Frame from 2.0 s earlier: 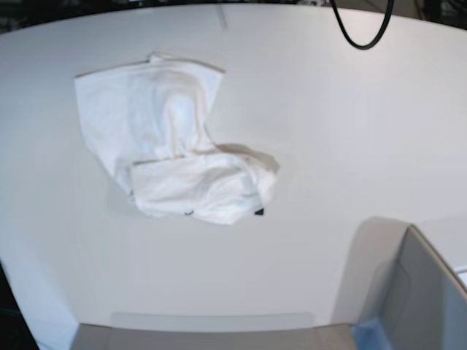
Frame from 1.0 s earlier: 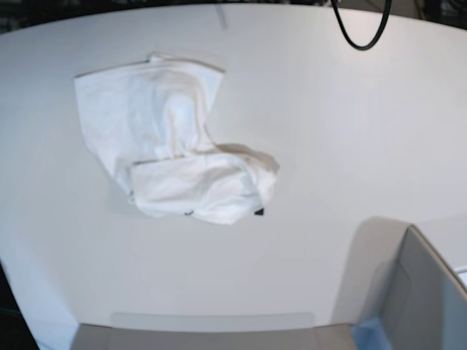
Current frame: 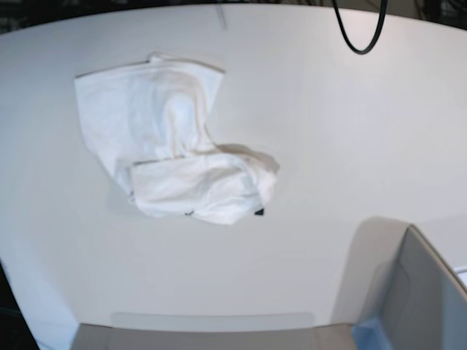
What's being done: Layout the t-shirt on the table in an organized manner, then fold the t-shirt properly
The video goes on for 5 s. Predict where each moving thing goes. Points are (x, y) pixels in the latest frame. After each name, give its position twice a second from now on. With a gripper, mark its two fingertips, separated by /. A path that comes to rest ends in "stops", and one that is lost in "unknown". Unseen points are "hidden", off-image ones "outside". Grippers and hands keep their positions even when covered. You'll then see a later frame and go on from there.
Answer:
robot's left gripper: outside outside outside outside outside outside outside (349, 24)/(348, 24) (351, 73)/(350, 73) (353, 92)/(352, 92) (355, 91)/(348, 90)
robot's right gripper: outside outside outside outside outside outside outside (144, 22)/(144, 22) (141, 59)/(141, 59) (143, 79)/(142, 79) (154, 69)/(137, 73)

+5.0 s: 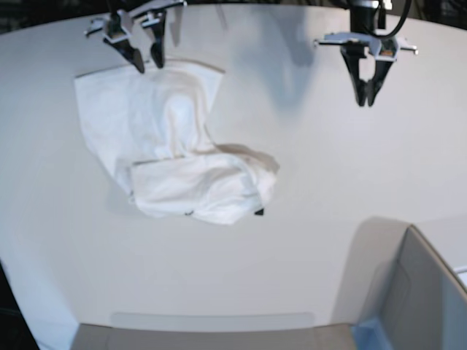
white t-shirt: (171, 141) (171, 141) (171, 141) (171, 141) (171, 141) (171, 141) (171, 141) (171, 144) (171, 149) (171, 155) (172, 154)
robot's left gripper: (355, 91)/(348, 90) (346, 99)/(339, 97) (339, 111)/(332, 111) (338, 111)/(331, 110) (338, 111)/(331, 110) (339, 117)/(332, 117) (338, 119)/(331, 119) (335, 123)/(328, 123) (323, 155)/(316, 155) (311, 165)/(304, 165) (361, 157)/(356, 158)
robot's right gripper: (154, 69)/(137, 73) (128, 117)/(111, 118) (121, 175)/(105, 175) (111, 176)/(99, 173) (116, 180)/(104, 177) (145, 173)/(133, 171) (140, 181)/(137, 181) (144, 195)/(143, 195) (138, 247)/(137, 247) (152, 274)/(151, 274) (157, 264)/(156, 264)

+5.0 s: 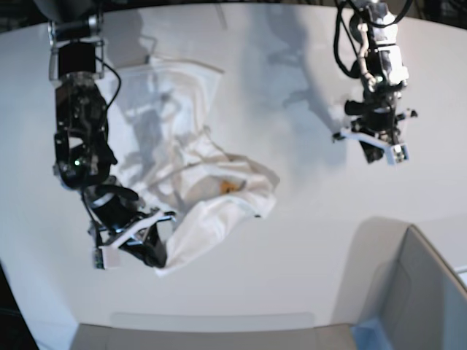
white t-shirt: (172, 154) (166, 162) (164, 165) (161, 167) (164, 164) (164, 168) (164, 168) (164, 168) (166, 170) (223, 176) (250, 179)
robot's left gripper: (361, 157)/(356, 158) (324, 163)/(317, 163) (270, 183)/(263, 181) (243, 181)/(236, 179) (231, 178)/(222, 174) (232, 185)/(221, 181) (235, 185)/(222, 180) (227, 189)/(214, 184) (226, 193)/(226, 192) (284, 236)/(283, 236) (305, 225)/(290, 223)
robot's right gripper: (157, 264)/(156, 264) (116, 278)/(114, 278) (104, 288)/(103, 287) (89, 286)/(88, 285) (99, 279)/(87, 274) (90, 239)/(78, 235) (78, 206)/(65, 202) (85, 196)/(72, 192) (87, 188)/(74, 184) (87, 189)/(74, 186) (93, 188)/(80, 184)

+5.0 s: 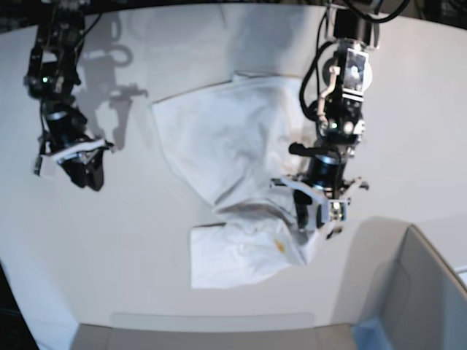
white t-shirt: (250, 179) (250, 179) (250, 179) (250, 179) (250, 179) (249, 179) (243, 180) stops
robot's left gripper: (305, 225)/(290, 223) (282, 198)/(266, 194) (203, 114)/(192, 102) (208, 95)/(200, 83) (217, 87)/(210, 75) (211, 86)/(209, 83) (194, 98)/(193, 98) (189, 144)/(188, 143) (262, 151)/(251, 146) stops
robot's right gripper: (93, 188)/(80, 184) (91, 191)/(78, 187) (49, 186)/(38, 179) (49, 178)/(38, 172) (50, 179)/(40, 172) (56, 179)/(45, 172) (70, 177)/(59, 171) (62, 177)/(51, 171) (146, 152)/(133, 152) (160, 127)/(147, 126) (168, 136)/(155, 136)

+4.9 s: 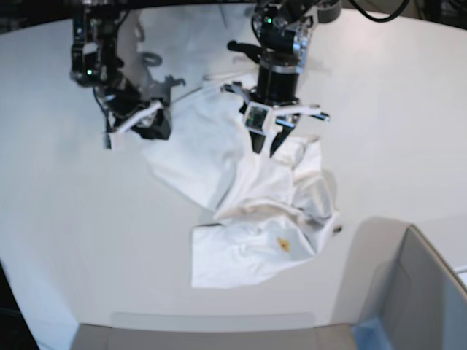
white t-shirt: (240, 179) (241, 179) (240, 178) (227, 184) (193, 198) (185, 201) stops
robot's left gripper: (263, 148)/(251, 143) (263, 148)/(252, 143) (263, 148)/(252, 144) (263, 148)/(251, 144) (263, 148)/(252, 144) (263, 148)/(252, 144) (263, 148)/(252, 144) (263, 148)/(252, 144) (258, 150)/(246, 145) (252, 145)/(241, 141) (251, 142)/(239, 138)
robot's right gripper: (162, 135)/(150, 133) (173, 140)/(172, 140) (168, 138)/(166, 138) (117, 187)/(115, 187) (40, 229)/(39, 228) (41, 223)/(40, 223) (42, 221)/(41, 221) (42, 222)/(41, 221) (58, 218)/(44, 214) (61, 214)/(46, 210) (65, 213)/(50, 209)

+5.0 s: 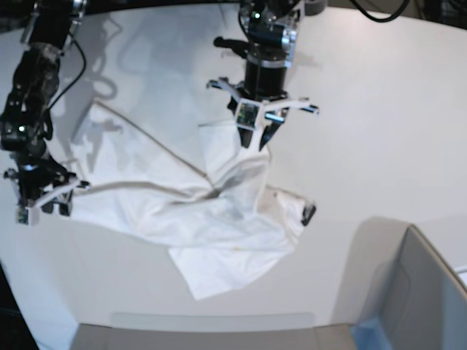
robot's left gripper: (251, 142)/(239, 138) (253, 143)/(241, 139) (253, 145)/(241, 141) (252, 149)/(240, 145) (252, 149)/(240, 145) (252, 149)/(240, 145) (250, 154)/(238, 150) stops
robot's right gripper: (65, 213)/(50, 209) (90, 183)/(75, 180) (91, 180)/(76, 177) (91, 180)/(76, 177) (91, 180)/(76, 177) (90, 183)/(75, 180) stops

